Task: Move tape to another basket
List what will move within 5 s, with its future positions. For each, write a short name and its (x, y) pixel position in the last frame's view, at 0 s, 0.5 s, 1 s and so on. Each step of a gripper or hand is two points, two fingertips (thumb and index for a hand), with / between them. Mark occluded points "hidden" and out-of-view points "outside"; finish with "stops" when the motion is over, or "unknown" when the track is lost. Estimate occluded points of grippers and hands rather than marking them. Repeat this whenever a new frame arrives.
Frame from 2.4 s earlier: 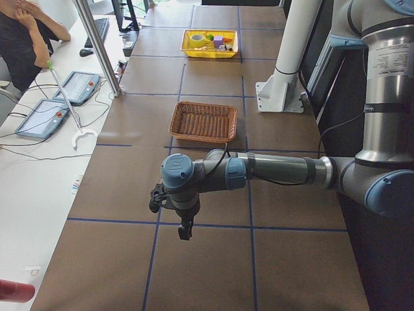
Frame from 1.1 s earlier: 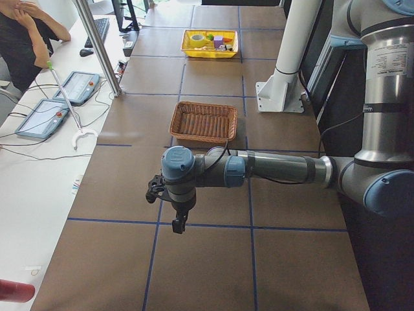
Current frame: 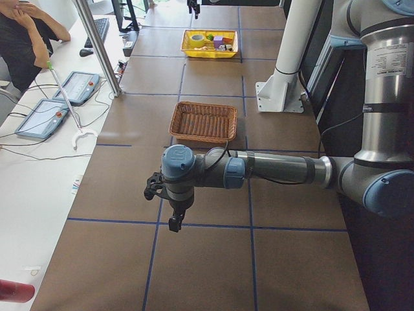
yellow tape roll: (197, 41) (197, 41) (197, 41) (197, 41) (197, 41) (197, 40) (196, 37) (194, 35) (191, 37) (189, 38) (193, 39)
robot's left gripper: (178, 227)/(188, 204) (178, 227)/(187, 204) (178, 227)/(187, 204) (178, 227)/(187, 204) (178, 227)/(187, 204) (179, 228)/(188, 205) (178, 227)/(188, 205) (175, 225)/(185, 202) (168, 213)/(176, 190) (166, 185)/(174, 165) (176, 149)/(181, 130)
robot's right gripper: (199, 23)/(194, 18) (199, 30)/(194, 25) (200, 36)/(195, 32) (201, 39)/(195, 35) (201, 42)/(196, 38) (201, 43)/(197, 40) (199, 42)/(198, 41) (195, 37)/(195, 36) (192, 37)/(191, 37) (192, 42)/(192, 42) (196, 45)/(196, 46)

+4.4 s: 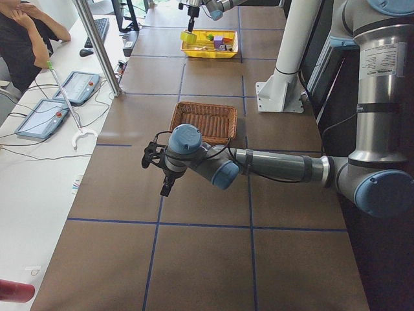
yellow tape roll: (188, 38) (192, 39) (200, 38) (210, 34) (221, 28) (230, 25) (236, 23) (238, 25) (240, 27) stops
robot's left gripper: (165, 191)/(173, 170) (175, 157)/(180, 138) (189, 114)/(190, 95) (211, 76)/(210, 57) (220, 55)/(217, 35) (231, 43)/(227, 25) (238, 35)/(233, 17) (240, 32)/(235, 15) (240, 31)/(235, 14) stops
robot's right gripper: (191, 41)/(192, 41) (195, 45)/(195, 45) (201, 45)/(201, 46) (209, 45)/(209, 47) (222, 40)/(221, 42) (234, 35)/(234, 38) (236, 35)/(236, 38) (239, 37)/(238, 40) (241, 40)/(241, 43) stops

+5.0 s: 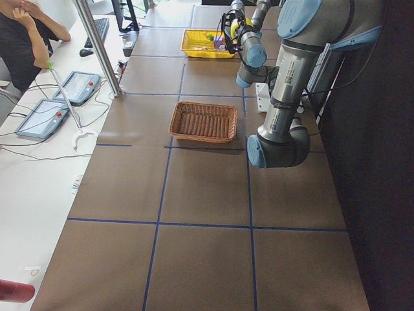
yellow tape roll: (241, 28) (241, 28) (241, 28) (242, 28) (244, 27) (243, 28) (239, 31) (235, 34) (225, 57) (215, 81) (208, 98)
hand on the left: (13, 13)/(15, 8) (13, 13)/(16, 8) (15, 12)/(20, 6) (20, 8)/(29, 2) (20, 9)/(27, 4) (20, 10)/(25, 5) (18, 10)/(23, 5) stops
hand on the right: (21, 6)/(17, 3) (23, 7)/(21, 3) (28, 7)/(27, 2) (37, 5)/(39, 0) (35, 5)/(37, 0) (34, 5)/(35, 0) (32, 5)/(33, 0) (31, 5)/(30, 1) stops
robot's left gripper: (242, 29)/(237, 12) (241, 29)/(236, 13) (241, 26)/(237, 13) (242, 22)/(240, 18) (242, 21)/(241, 18) (242, 19)/(241, 16) (241, 17)/(240, 14) (234, 27)/(233, 23) (227, 47)/(226, 43) (213, 77)/(213, 73) (205, 101)/(206, 98)
robot's right gripper: (243, 41)/(242, 44) (243, 41)/(242, 44) (243, 41)/(242, 44) (243, 40)/(242, 45) (243, 33)/(241, 48) (243, 32)/(240, 48) (238, 30)/(236, 45) (218, 36)/(218, 45) (200, 36)/(202, 39) (196, 36)/(196, 34) (199, 27)/(198, 23)

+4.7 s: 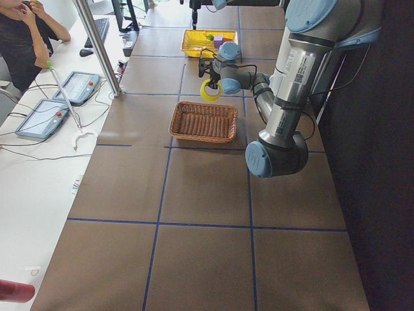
yellow tape roll: (211, 90) (206, 103) (202, 116) hidden hidden hidden (201, 120) stops
hand on the left: (16, 10)/(23, 5) (17, 12)/(22, 6) (17, 14)/(22, 7) (19, 17)/(24, 12) (21, 20)/(26, 18) (23, 21)/(28, 20) (24, 19)/(29, 18) (26, 14)/(31, 11) (28, 12)/(33, 8) (30, 12)/(36, 8) (32, 12)/(39, 8)
hand on the right: (30, 6)/(29, 1) (28, 6)/(26, 2) (26, 7)/(22, 2) (23, 10)/(18, 6) (19, 13)/(13, 10) (21, 15)/(16, 12) (30, 15)/(27, 11) (42, 12)/(43, 8) (46, 10)/(49, 6) stops
robot's left gripper: (210, 86)/(210, 82) (204, 108)/(205, 105) (203, 117)/(205, 107) (193, 129)/(199, 117) (174, 162)/(184, 148) (178, 201)/(187, 181) (198, 220)/(204, 198) (202, 227)/(207, 205) (208, 233)/(212, 210) stops
robot's right gripper: (197, 33)/(196, 30) (201, 24)/(198, 20) (202, 22)/(200, 18) (207, 15)/(204, 11) (214, 8)/(212, 4) (217, 8)/(216, 3) stops

